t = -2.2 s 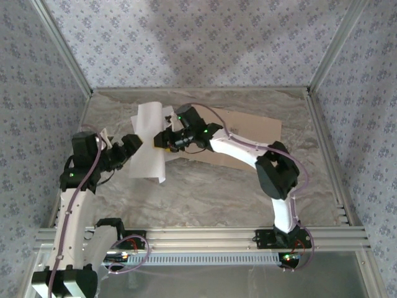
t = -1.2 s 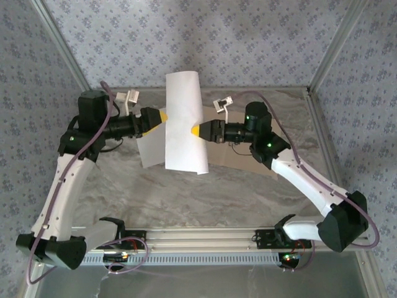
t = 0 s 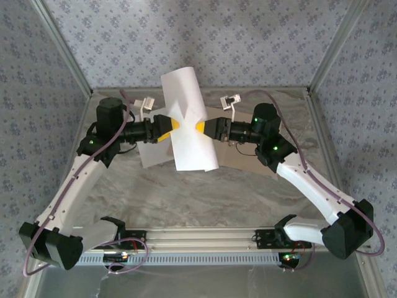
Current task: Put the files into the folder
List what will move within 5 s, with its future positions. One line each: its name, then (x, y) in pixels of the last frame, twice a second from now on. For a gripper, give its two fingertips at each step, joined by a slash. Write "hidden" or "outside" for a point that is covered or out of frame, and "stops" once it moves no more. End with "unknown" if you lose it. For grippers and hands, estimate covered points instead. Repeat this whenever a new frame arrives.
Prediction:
white paper sheet: (190, 120) (193, 116) (197, 117) (196, 122) (202, 125) (215, 122) (214, 125) (205, 137) (204, 140) (203, 142) (206, 145)
robot's left gripper: (174, 131)/(179, 125) (177, 127)/(179, 124) (183, 126)/(183, 126) (183, 124)/(183, 124) (190, 114)/(190, 114) (207, 108)/(207, 108) (193, 125)/(193, 125) (183, 130)/(183, 130) (184, 135)/(184, 135) (181, 136)/(181, 136) (179, 140)/(181, 136)
robot's right gripper: (197, 126)/(198, 126) (201, 121)/(202, 121) (206, 120)/(208, 120) (211, 120)/(214, 123) (229, 116)/(225, 131) (235, 113)/(225, 129) (238, 107)/(227, 120) (233, 117)/(227, 125) (228, 124)/(225, 129) (226, 128)/(224, 131) (225, 133)/(225, 134)

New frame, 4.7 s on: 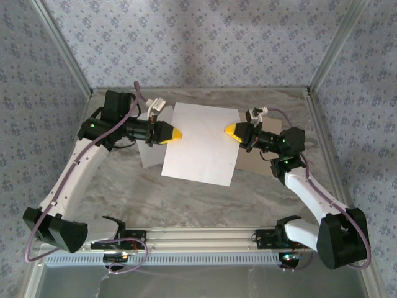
white paper sheet: (202, 143) (208, 146) (247, 151) (253, 142) (244, 133) (231, 128) (222, 130) (213, 132) (207, 135) (205, 139) (201, 142)
white paper sheet: (158, 137) (158, 137) (158, 137) (158, 137) (156, 142) (152, 152) (148, 157) (143, 163) stops
brown folder with metal clip: (227, 139) (227, 139) (227, 139) (227, 139) (225, 141) (222, 146) (219, 152) (216, 157) stops
robot's left gripper: (181, 137)/(181, 137) (177, 140)/(182, 134) (177, 150)/(190, 143) (186, 149)/(199, 143) (186, 156)/(198, 150) (179, 175)/(191, 169) (175, 180)/(187, 174) (173, 181)/(185, 175) (174, 181)/(185, 175) (169, 179)/(182, 171) (153, 169)/(166, 159)
robot's right gripper: (225, 129)/(224, 131) (227, 139)/(227, 139) (249, 145)/(249, 146) (254, 138)/(254, 138) (245, 126)/(245, 126) (224, 124)/(224, 124) (218, 135)/(219, 135) (218, 127)/(218, 127) (217, 133)/(217, 133) (213, 133)/(214, 133) (211, 139)/(212, 139)

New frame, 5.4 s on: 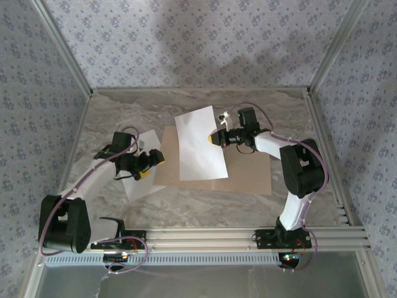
white paper sheet: (198, 144) (193, 143) (188, 143) (188, 147) (192, 149) (192, 148) (189, 146) (187, 148) (188, 153) stops
robot's left gripper: (150, 172)/(163, 161) (150, 174)/(163, 163) (150, 175)/(163, 164) (150, 177)/(163, 166) (150, 177)/(163, 166) (150, 177)/(163, 166) (150, 178)/(163, 167) (149, 178)/(163, 168) (150, 180)/(163, 169) stops
robot's right gripper: (208, 139)/(209, 139) (203, 138)/(203, 138) (197, 138)/(197, 138) (198, 140)/(198, 140) (203, 142)/(203, 142) (201, 143)/(201, 143) (199, 137)/(200, 137) (195, 142)/(196, 142) (198, 147)/(202, 147) (198, 136)/(204, 137) (199, 134)/(202, 134)

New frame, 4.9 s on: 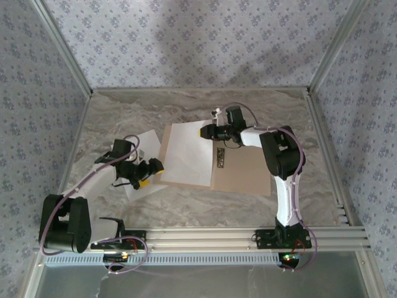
white paper sheet: (189, 153) (189, 153) (189, 153) (189, 154) (187, 156) (187, 153) (188, 149) (184, 152) (182, 154) stops
robot's right gripper: (199, 133)/(202, 134) (199, 136)/(200, 136) (195, 137)/(195, 137) (202, 136)/(202, 136) (198, 142)/(198, 142) (200, 140)/(200, 140) (197, 135)/(197, 135) (193, 138)/(193, 138) (189, 141)/(190, 142) (187, 140)/(188, 140) (189, 141)/(192, 141)

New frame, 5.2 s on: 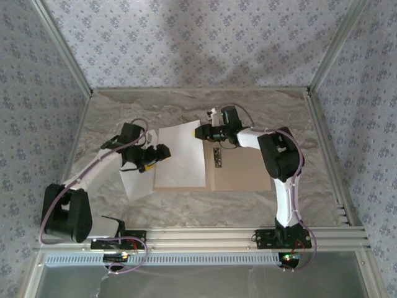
robot's left gripper: (155, 166)/(169, 157) (173, 144)/(189, 141) (177, 149)/(194, 149) (179, 152)/(196, 152) (179, 153)/(196, 152) (174, 155)/(190, 153) (175, 156)/(191, 154) (176, 159)/(193, 157) (171, 159)/(188, 158) (177, 158)/(193, 157) (189, 167)/(205, 167)
robot's right gripper: (193, 134)/(197, 135) (216, 139)/(221, 140) (229, 160)/(236, 162) stops

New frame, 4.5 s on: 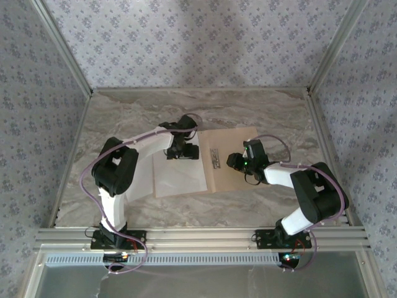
robot's left gripper: (177, 158)/(194, 157) (189, 167)/(205, 167) (190, 166)/(206, 167) (191, 166)/(207, 167) (186, 167)/(201, 170) (184, 169)/(198, 173) (194, 171)/(208, 174) (192, 173)/(206, 177) (190, 174)/(203, 178) (189, 167)/(203, 170) (160, 158)/(178, 157)

